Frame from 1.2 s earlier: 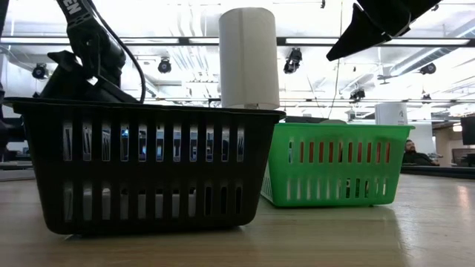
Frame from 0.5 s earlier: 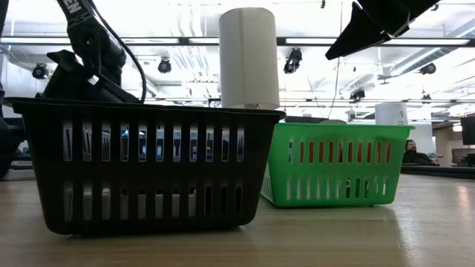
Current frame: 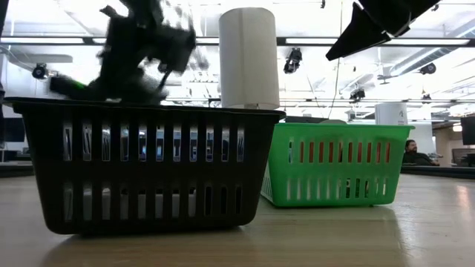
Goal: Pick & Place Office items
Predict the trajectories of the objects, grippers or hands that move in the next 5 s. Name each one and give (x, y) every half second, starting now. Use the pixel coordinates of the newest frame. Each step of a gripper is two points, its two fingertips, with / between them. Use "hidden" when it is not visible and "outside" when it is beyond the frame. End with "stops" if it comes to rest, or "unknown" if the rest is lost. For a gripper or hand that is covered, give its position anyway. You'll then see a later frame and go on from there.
white-grey stapler: (153, 76) (194, 27) hidden hidden (178, 34) (183, 76) (183, 86) (153, 141) (143, 152) (137, 153) (134, 154)
robot's left gripper: (118, 141)/(93, 146) (197, 44)/(194, 29) outside outside (188, 55)/(191, 7) (188, 110)/(196, 72) (188, 115)/(205, 58) (190, 111)/(205, 58) (169, 31)/outside (124, 40)/outside (100, 28)/outside
robot's right gripper: (327, 58)/(337, 56) (331, 63)/(339, 63) (333, 50)/(338, 60) (332, 40)/(336, 53) (335, 41)/(339, 56) (337, 44)/(341, 59) (337, 45)/(341, 60) (337, 45)/(341, 60) (385, 58)/(381, 59) (431, 39)/(411, 61) (444, 46)/(411, 77)

